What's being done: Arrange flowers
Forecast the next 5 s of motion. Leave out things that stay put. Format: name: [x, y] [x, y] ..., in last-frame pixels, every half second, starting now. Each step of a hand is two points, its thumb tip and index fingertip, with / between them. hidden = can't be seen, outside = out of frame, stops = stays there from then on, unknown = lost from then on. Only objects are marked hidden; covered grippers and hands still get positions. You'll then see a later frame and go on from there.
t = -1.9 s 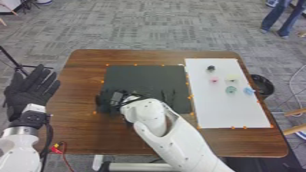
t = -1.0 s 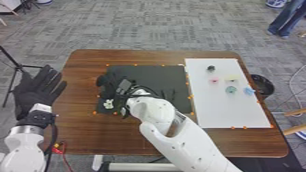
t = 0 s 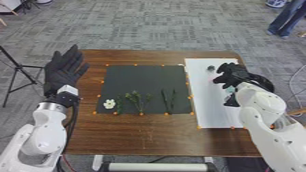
teal flower: [231, 90] [231, 90] hidden [218, 86] [176, 85] [135, 84] [119, 81] [115, 84] [116, 87] [117, 89] [118, 91]
left robot hand: [57, 52]/[76, 45] [62, 53]/[80, 47] [65, 54]/[83, 48] [63, 56]/[80, 50] [49, 66]/[67, 59] [34, 76]/[54, 69] [17, 80]/[44, 71] [18, 70]/[50, 62] [21, 66]/[53, 59] [24, 63]/[54, 57] [25, 61]/[55, 55]
right robot hand: [214, 81]/[217, 72] [225, 92]/[227, 83] [232, 97]/[230, 93] [218, 89]/[215, 86] [177, 87]/[175, 83] [137, 85]/[135, 80] [120, 83]/[118, 77] [117, 86]/[113, 79] [117, 89]/[114, 82] [118, 91]/[115, 84] [119, 93]/[116, 86]

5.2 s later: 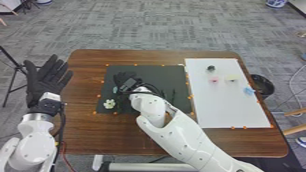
light blue flower: [249, 91] [249, 91] [249, 91] [249, 91] [249, 91] [249, 91] [249, 91] [249, 91] [248, 93] [246, 93] [229, 89]
left robot hand: [26, 61]/[54, 55] [26, 62]/[54, 56] [29, 62]/[54, 55] [26, 64]/[52, 57] [40, 55]/[63, 50] [51, 50]/[73, 45] [54, 51]/[76, 47] [56, 52]/[79, 48] [55, 53]/[78, 49] [50, 55]/[73, 49] [44, 57]/[67, 51]
right robot hand: [119, 93]/[116, 85] [120, 92]/[117, 84] [122, 90]/[117, 81] [119, 81]/[120, 69] [148, 66]/[152, 54] [186, 68]/[191, 57] [214, 84]/[223, 74] [242, 100]/[254, 91] [245, 98]/[250, 90] [248, 97]/[247, 92] [232, 93]/[231, 88]

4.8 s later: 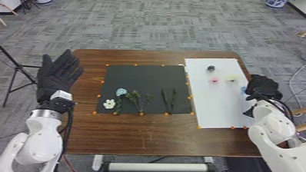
light blue flower: [245, 90] [205, 88] [166, 85] [133, 84] [131, 90] [132, 91] [132, 93] stops
left robot hand: [46, 55]/[69, 50] [42, 58]/[65, 53] [38, 61]/[61, 55] [35, 63]/[58, 57] [38, 61]/[61, 55] [41, 59]/[63, 53] [43, 58]/[65, 52] [44, 57]/[66, 51] [41, 57]/[63, 51] [37, 58]/[59, 52] [37, 59]/[59, 53]
right robot hand: [248, 95]/[247, 90] [208, 91]/[206, 85] [169, 87]/[166, 81] [136, 85]/[133, 78] [132, 89]/[128, 83] [142, 81]/[140, 73] [152, 72]/[153, 63] [180, 71]/[183, 62] [214, 79]/[217, 70] [216, 83]/[218, 76] [213, 84]/[214, 78]

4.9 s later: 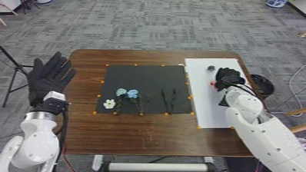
pink flower: [213, 84] [201, 73] [165, 79] [143, 84] [141, 87] [139, 90] [138, 90] [138, 90] [141, 91] [141, 87] hidden
left robot hand: [37, 59]/[59, 53] [38, 60]/[59, 54] [43, 58]/[65, 51] [46, 56]/[67, 50] [43, 56]/[64, 50] [40, 56]/[62, 50] [42, 56]/[64, 50] [46, 55]/[68, 49] [46, 55]/[68, 49] [46, 55]/[67, 49] [42, 56]/[64, 50]
right robot hand: [216, 86]/[217, 80] [204, 76]/[205, 70] [170, 82]/[168, 75] [149, 86]/[146, 79] [148, 89]/[146, 82] [148, 93]/[145, 85] [142, 90]/[140, 80] [137, 93]/[135, 86] [139, 91]/[137, 84] [141, 86]/[139, 80] [145, 88]/[142, 81]

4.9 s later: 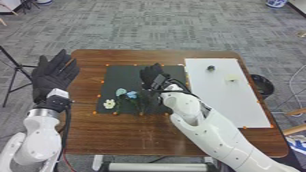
large cream flower: [232, 78] [232, 78] [232, 78] [232, 78] [232, 78] hidden [232, 78] [233, 78] [227, 73] [201, 71] [171, 76]
left robot hand: [42, 56]/[64, 50] [43, 56]/[65, 50] [44, 56]/[65, 50] [44, 57]/[65, 50] [42, 58]/[63, 52] [40, 60]/[61, 53] [37, 62]/[59, 54] [37, 61]/[60, 54] [38, 62]/[59, 55] [39, 63]/[61, 55] [41, 62]/[63, 55]
right robot hand: [144, 87]/[142, 80] [147, 91]/[144, 84] [149, 95]/[145, 88] [150, 93]/[148, 84] [165, 84]/[166, 70] [215, 75]/[220, 59] [230, 83]/[232, 70] [234, 83]/[232, 74] [227, 77]/[226, 69] [201, 73]/[200, 66] [172, 77]/[169, 70]

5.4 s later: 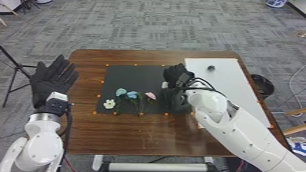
dark green flower: [211, 68] [211, 68] [211, 68] [211, 68] [211, 68] [211, 69] [211, 70] [212, 73] [208, 73] [193, 84] [183, 93]
left robot hand: [40, 62]/[62, 55] [35, 62]/[57, 54] [33, 62]/[54, 54] [32, 62]/[54, 54] [35, 61]/[57, 54] [41, 62]/[62, 54] [46, 60]/[67, 53] stops
right robot hand: [170, 86]/[166, 79] [168, 89]/[164, 81] [168, 88]/[166, 79] [169, 85]/[169, 75] [189, 74]/[190, 64] [211, 69]/[213, 59] [212, 74]/[210, 67] [212, 76]/[210, 71] [209, 76]/[206, 71] [194, 86]/[191, 81] [185, 95]/[180, 90]

